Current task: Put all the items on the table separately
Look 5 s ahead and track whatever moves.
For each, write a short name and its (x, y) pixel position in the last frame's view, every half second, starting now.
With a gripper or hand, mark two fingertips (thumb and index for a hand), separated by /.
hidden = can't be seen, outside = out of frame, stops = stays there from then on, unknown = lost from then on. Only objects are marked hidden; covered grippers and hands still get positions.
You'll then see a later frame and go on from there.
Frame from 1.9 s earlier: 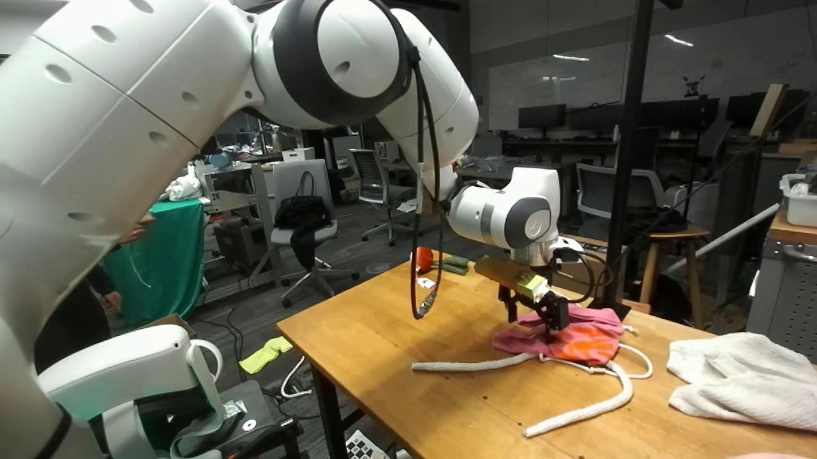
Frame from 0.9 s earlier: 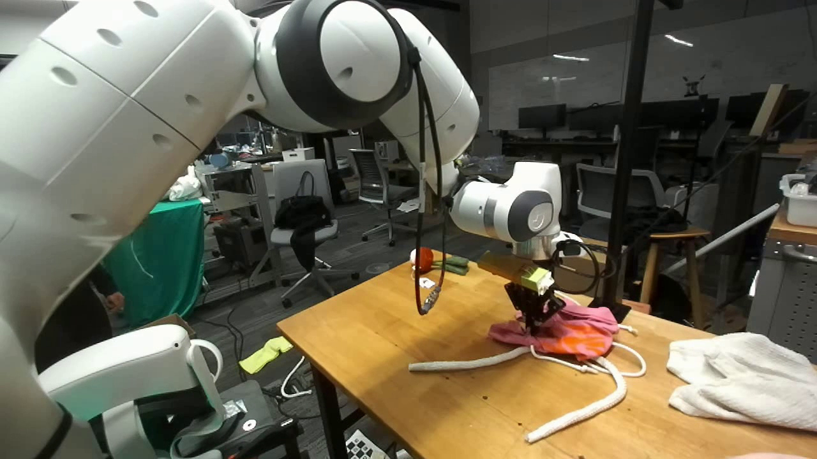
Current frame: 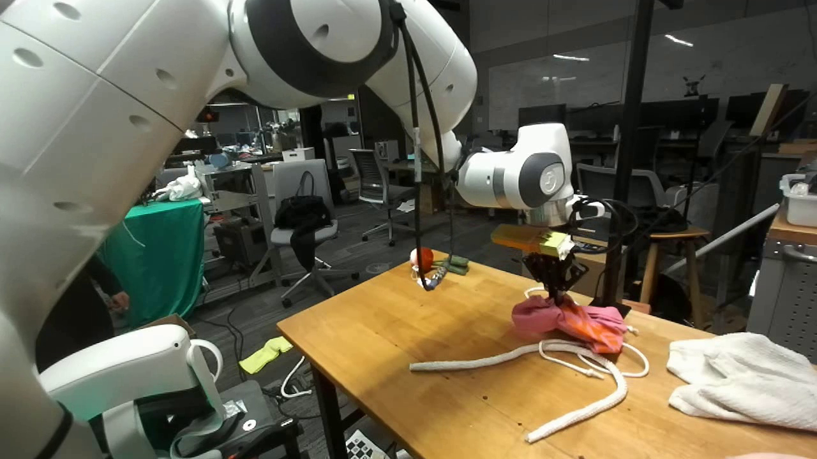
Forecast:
pink and orange cloth: (571, 321) (569, 294) (548, 263) (510, 250) (467, 247) (434, 242) (414, 237) (390, 242) (368, 235) (367, 272) (366, 287)
human hand on the right: outside outside (112, 113)/(129, 117) (117, 108)/(134, 110) (116, 101)/(134, 103) (111, 90)/(129, 94) (112, 103)/(130, 105) (113, 95)/(130, 98) (126, 124)/(143, 126) (124, 150)/(141, 153) (128, 156)/(144, 159)
gripper: (559, 304)/(556, 303) (561, 265)/(558, 265) (543, 222)/(540, 222) (501, 200)/(497, 199) (460, 196)/(457, 195) (431, 185)/(429, 185) (414, 177)/(412, 176) (388, 187)/(385, 186) (372, 184)/(369, 182) (366, 220)/(364, 218) (352, 249)/(350, 248)

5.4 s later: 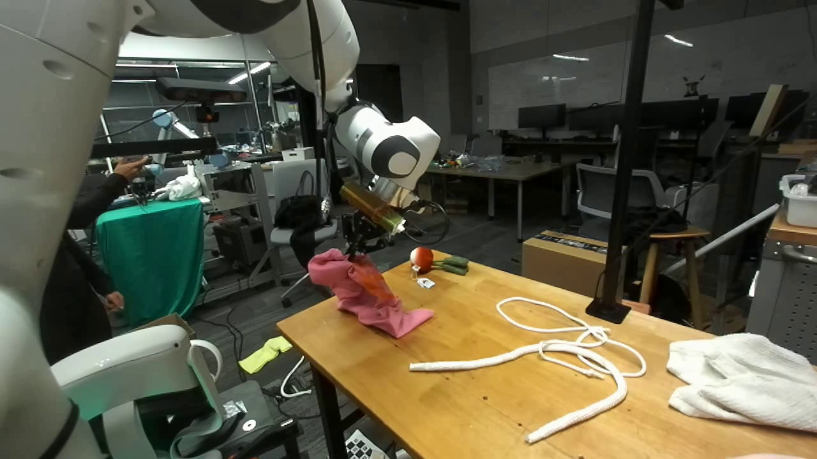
pink and orange cloth: (365, 295) (365, 309) stops
human hand on the right: (131, 157)/(148, 159) (135, 156)/(152, 158) (131, 164)/(148, 168) (130, 178)/(148, 180) (129, 192)/(148, 193) (118, 204)/(136, 207) (109, 212)/(126, 215) (107, 220)/(122, 224) (107, 226)/(121, 229) outside outside
gripper: (350, 259)/(348, 258) (358, 269)/(345, 258) (392, 276)/(362, 260) (448, 285)/(413, 276) (482, 301)/(447, 290) (515, 323)/(478, 308) (542, 346)/(503, 327) (569, 364)/(527, 341) (589, 376)/(545, 351) (612, 391)/(565, 363) (625, 402)/(576, 372)

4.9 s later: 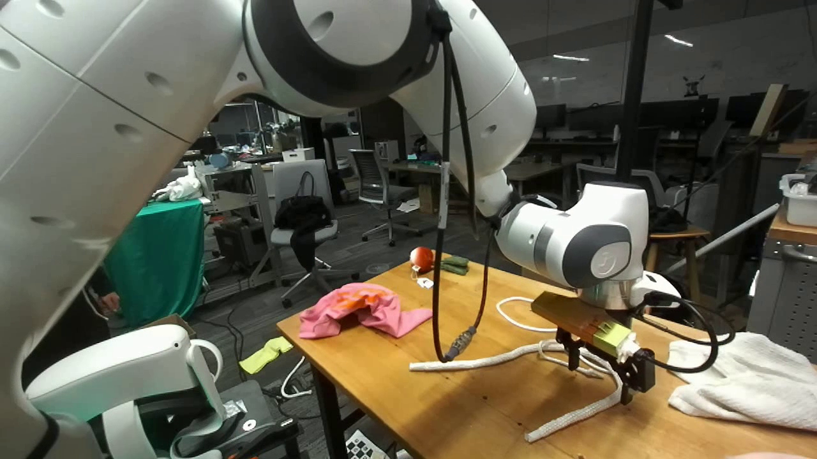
thick white rope: (531, 386) (528, 384) (521, 380) (516, 386) (508, 394) (503, 378) (500, 368) (502, 374) (494, 382) (492, 394) (493, 399)
thin white cord: (574, 338) (574, 338) (571, 338) (570, 339) (568, 343) (566, 345) (566, 347) stops
human hand on the left: (119, 302)/(116, 311) (119, 303)/(117, 312) (121, 304)/(118, 313) (125, 305)/(122, 315) (131, 306)/(127, 316) (138, 304)/(134, 314) stops
gripper: (625, 401)/(575, 371) (612, 406)/(581, 385) (599, 397)/(593, 393) (595, 409)/(589, 405) (567, 440)/(562, 435) (508, 412)/(506, 406) (504, 395)/(504, 389) (515, 415)/(515, 409) (514, 438)/(514, 431) (507, 450)/(506, 443) (516, 456)/(510, 421)

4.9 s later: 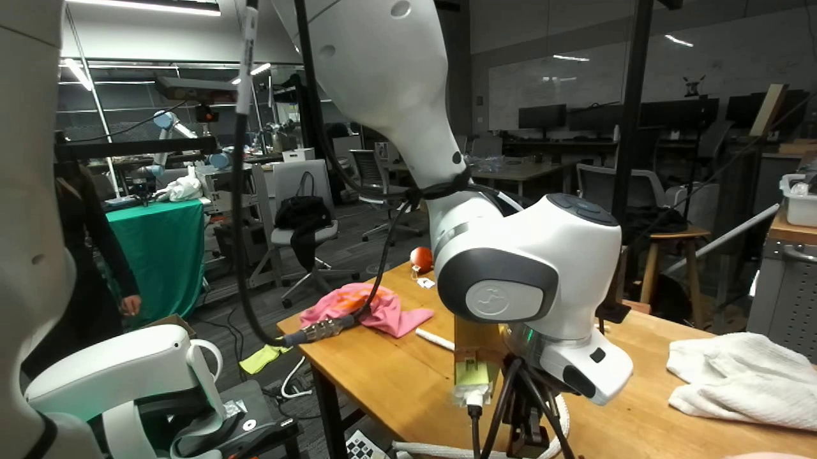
human hand on the left: (140, 305)/(137, 314) (133, 305)/(130, 314) (126, 305)/(123, 314) (119, 305)/(117, 314) stops
human hand on the right: outside outside outside (79, 207)/(102, 207) (95, 221)/(116, 220) (106, 221)/(122, 224) (108, 229)/(121, 232) (108, 232)/(119, 235) (109, 231)/(121, 234) (113, 227)/(125, 230) (130, 208)/(142, 211)
gripper: (513, 454)/(508, 424) (544, 443)/(518, 390) (569, 384)/(526, 348) (593, 348)/(541, 325) (601, 349)/(548, 331) (590, 366)/(540, 350) (588, 375)/(537, 363) (589, 373)/(539, 363) (573, 371)/(545, 366) (565, 368)/(562, 368) (559, 351)/(556, 350)

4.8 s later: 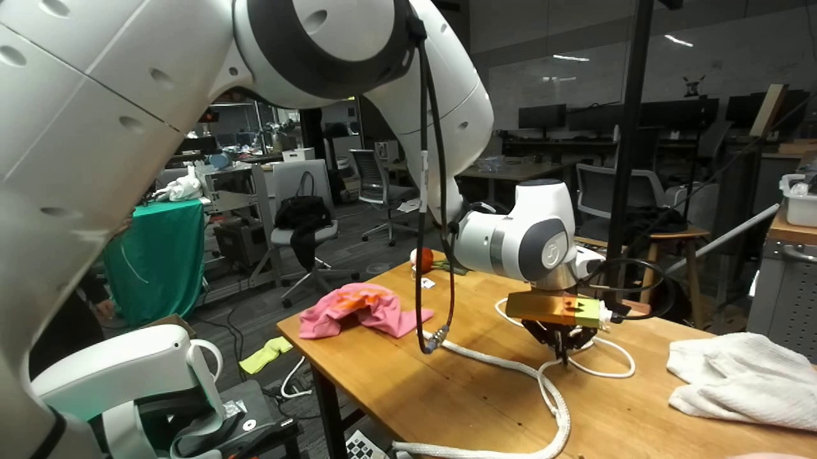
thin white cord: (567, 351) (564, 342) (554, 328) stops
human hand on the left: (114, 309)/(112, 319) (117, 307)/(115, 316) (118, 306)/(116, 316) (120, 306)/(118, 316) (125, 306)/(122, 315) (131, 303)/(128, 312) (137, 299)/(133, 308) stops
human hand on the right: (120, 219)/(131, 222) (145, 192)/(159, 194) (152, 192)/(168, 193) (153, 193)/(169, 195) outside outside (135, 196)/(147, 201) outside outside outside outside
gripper: (565, 361)/(561, 360) (544, 330)/(542, 329) (529, 293)/(527, 293) (534, 287)/(526, 286) (554, 305)/(523, 300) (539, 318)/(503, 310) (517, 327)/(485, 317) (505, 338)/(480, 324) (498, 346)/(478, 327) (491, 358)/(475, 336) (488, 369)/(474, 342)

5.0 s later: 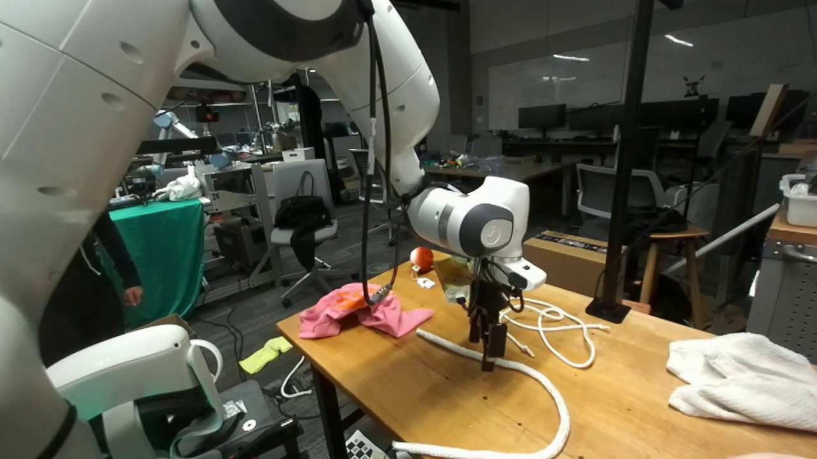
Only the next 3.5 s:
thick white rope: (492, 400) (492, 402) (498, 408) (504, 414) (509, 416) stops
gripper: (488, 369)/(474, 342) (486, 375)/(475, 351) (483, 372)/(480, 363) (496, 376)/(495, 372) (513, 387)/(505, 371) (503, 349)/(479, 323) (482, 301)/(445, 281) (484, 275)/(436, 255)

